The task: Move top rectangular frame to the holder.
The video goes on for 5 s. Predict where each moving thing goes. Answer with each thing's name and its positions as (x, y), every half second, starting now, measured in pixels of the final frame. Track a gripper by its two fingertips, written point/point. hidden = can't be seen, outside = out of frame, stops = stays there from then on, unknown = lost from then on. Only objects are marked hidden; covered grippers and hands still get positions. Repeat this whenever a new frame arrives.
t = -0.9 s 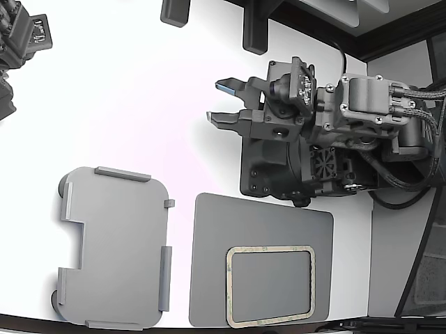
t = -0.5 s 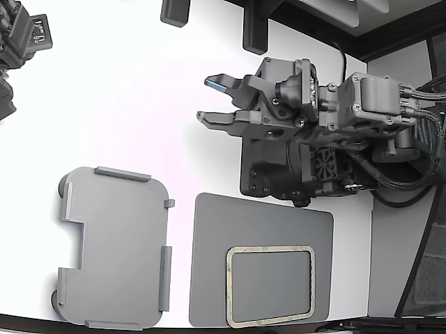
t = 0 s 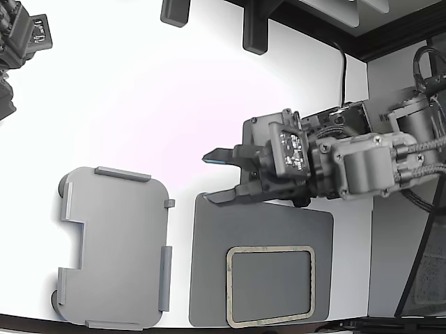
beige rectangular frame: (271, 285) (271, 285) (271, 285) (271, 285) (271, 285) (271, 285) (272, 284) (268, 297) (232, 293) (179, 272) (125, 251)
right gripper: (203, 159)/(204, 197) (241, 217)/(241, 251) (268, 246)/(268, 275) (263, 241)/(263, 269) (262, 241)/(262, 265) (260, 241)/(260, 262) (260, 245)/(260, 256) (257, 256)/(256, 261) (234, 252)/(232, 257) (199, 235)/(197, 239) (164, 218)/(162, 222)

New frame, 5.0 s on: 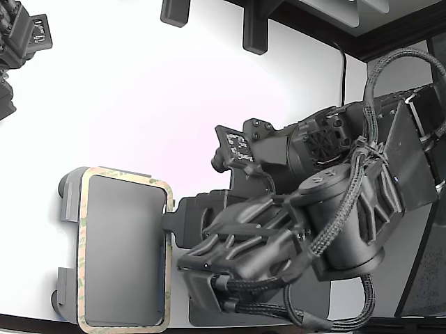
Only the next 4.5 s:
beige rectangular frame: (125, 251) (120, 253) (117, 252) stops
right gripper: (164, 218)/(162, 222) (158, 221)/(156, 225) (155, 221)/(153, 225) (156, 219)/(154, 224) (157, 217)/(155, 222) (153, 213)/(147, 227) (176, 134)/(153, 153) (210, 81)/(201, 112) (217, 84)/(208, 115) (214, 84)/(206, 115)

